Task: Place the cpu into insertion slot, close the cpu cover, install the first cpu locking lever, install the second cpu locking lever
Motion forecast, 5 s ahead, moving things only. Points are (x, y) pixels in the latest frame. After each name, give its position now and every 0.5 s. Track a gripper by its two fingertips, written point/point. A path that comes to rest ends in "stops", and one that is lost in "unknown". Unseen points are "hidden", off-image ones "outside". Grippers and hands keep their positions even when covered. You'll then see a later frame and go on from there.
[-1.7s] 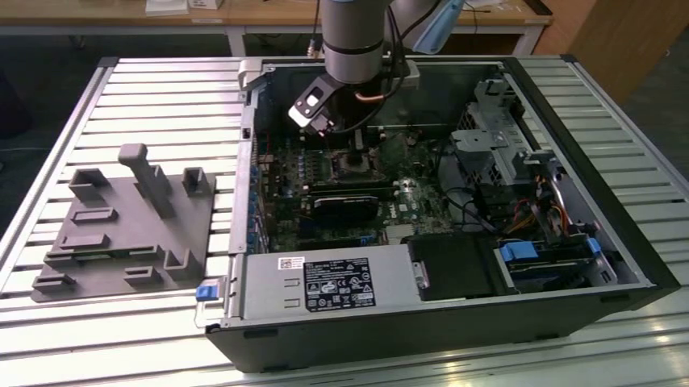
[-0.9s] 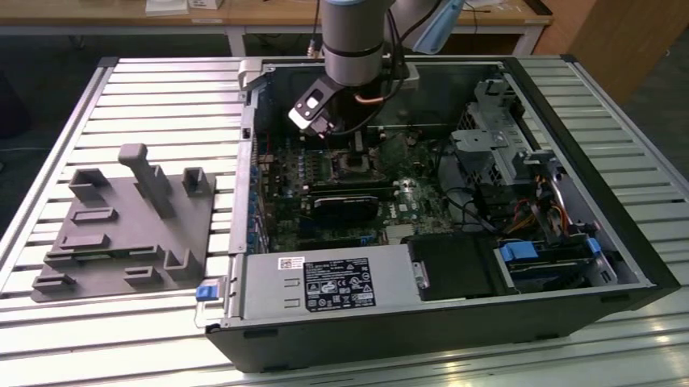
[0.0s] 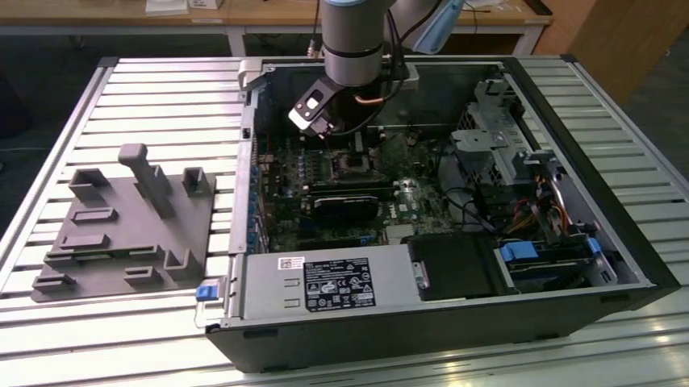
gripper: (355, 169)/(355, 168) (355, 168)/(355, 168) (355, 166)/(355, 165) (356, 162)/(356, 162) (356, 157)/(356, 157) (358, 152)/(358, 151) (358, 149)/(358, 149) stops

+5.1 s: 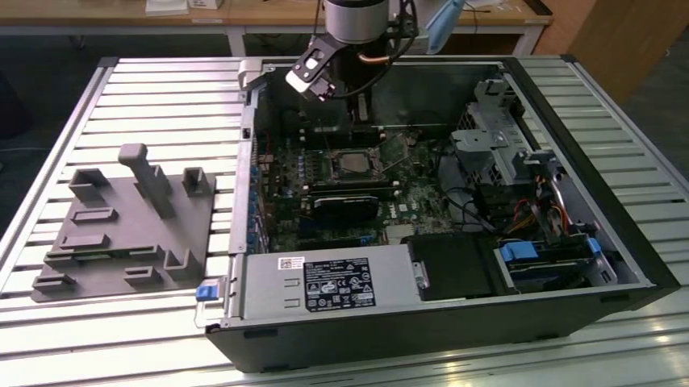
gripper: (359, 146)/(359, 145) (359, 145)/(359, 145) (362, 145)/(362, 145) (366, 145)/(366, 145) (371, 145)/(371, 145) (376, 145)/(376, 144) (381, 144)/(381, 144) (388, 144)/(388, 144) (397, 144)/(397, 143) (408, 143)/(408, 143) (416, 143)/(416, 143)

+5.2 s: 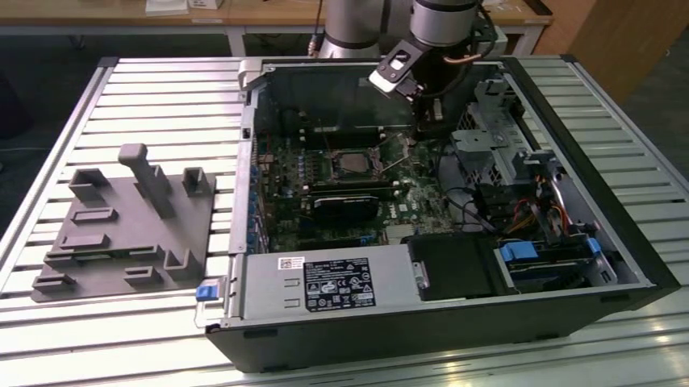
metal CPU socket cover: (393, 152) (393, 152) (393, 152) (393, 152) (393, 152) (393, 152) (390, 150) (387, 149) (384, 149) (381, 148) (377, 148)
gripper: (417, 144)/(417, 144) (416, 148)/(416, 147) (415, 151)/(414, 151) (413, 154)/(413, 154) (412, 155)/(412, 154) (410, 155)/(410, 154) (405, 155)/(405, 155) (399, 155)/(399, 155) (398, 155)/(398, 155) (395, 155)/(395, 155) (388, 156)/(388, 155)

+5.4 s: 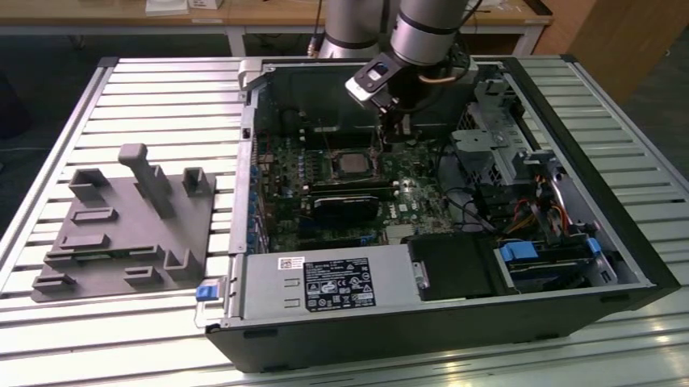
metal CPU socket cover: (375, 147) (368, 153) (361, 158) (354, 163) stops
gripper: (382, 156)/(382, 156) (376, 156)/(376, 156) (374, 157)/(374, 156) (371, 157)/(371, 157) (364, 158)/(364, 158) (360, 160)/(360, 160) (359, 162)/(359, 161) (356, 164)/(356, 163) stops

